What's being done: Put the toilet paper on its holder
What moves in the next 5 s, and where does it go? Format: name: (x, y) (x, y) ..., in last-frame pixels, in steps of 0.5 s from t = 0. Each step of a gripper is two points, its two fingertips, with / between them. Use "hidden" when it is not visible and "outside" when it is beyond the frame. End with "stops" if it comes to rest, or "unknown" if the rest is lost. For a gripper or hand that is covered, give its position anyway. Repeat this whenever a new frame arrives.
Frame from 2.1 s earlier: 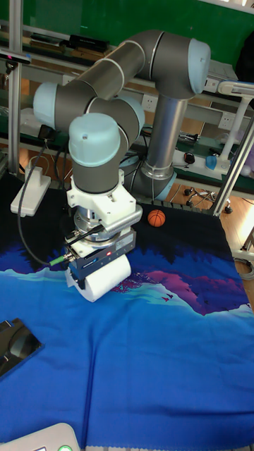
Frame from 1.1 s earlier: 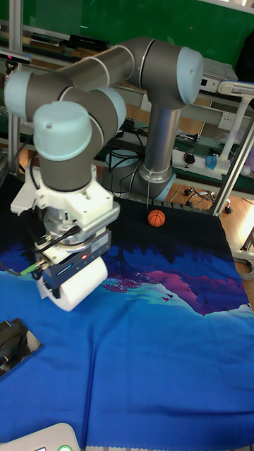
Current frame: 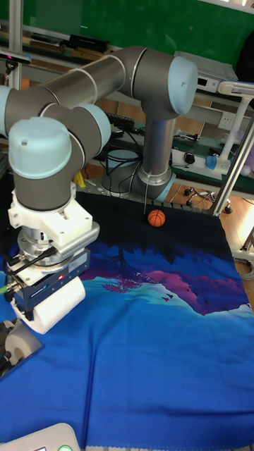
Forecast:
white toilet paper roll: (51, 302) (59, 296) (51, 306) (45, 313) (43, 315) (41, 318) (37, 320) (31, 325) (27, 329) (23, 331) (17, 332)
robot gripper: (31, 320)/(72, 289) (37, 313)/(79, 284) (29, 323)/(71, 293) (22, 330)/(66, 299) (20, 332)/(64, 301) (18, 335)/(62, 304) (13, 338)/(57, 306) (7, 343)/(52, 311) (3, 346)/(49, 314) (0, 348)/(44, 317) (0, 350)/(39, 317)

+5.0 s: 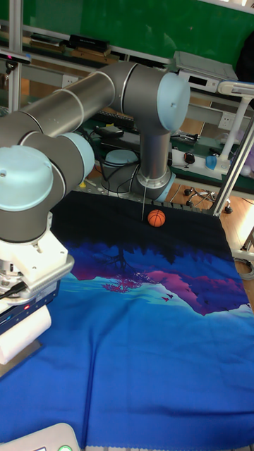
white toilet paper roll: (17, 332) (14, 332) (15, 333) (15, 334) (13, 333) (11, 333) (7, 336) (4, 339) (3, 339) stops
robot gripper: (0, 350)/(39, 317) (0, 351)/(35, 316) (0, 351)/(36, 317) (0, 352)/(37, 318) (0, 352)/(35, 317) (0, 352)/(32, 317) (0, 357)/(26, 321) (0, 360)/(20, 324) (0, 363)/(16, 327) (0, 366)/(12, 329) (0, 368)/(8, 331)

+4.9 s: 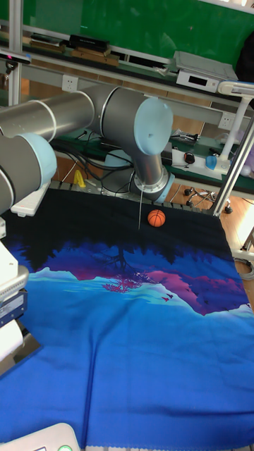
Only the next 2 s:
shiny metal toilet paper holder: (13, 346) (13, 346) (10, 349) (7, 347) (4, 344)
robot gripper: (0, 368)/(8, 331) (0, 370)/(4, 332) (0, 374)/(1, 335) (0, 371)/(0, 332) (0, 367)/(0, 328)

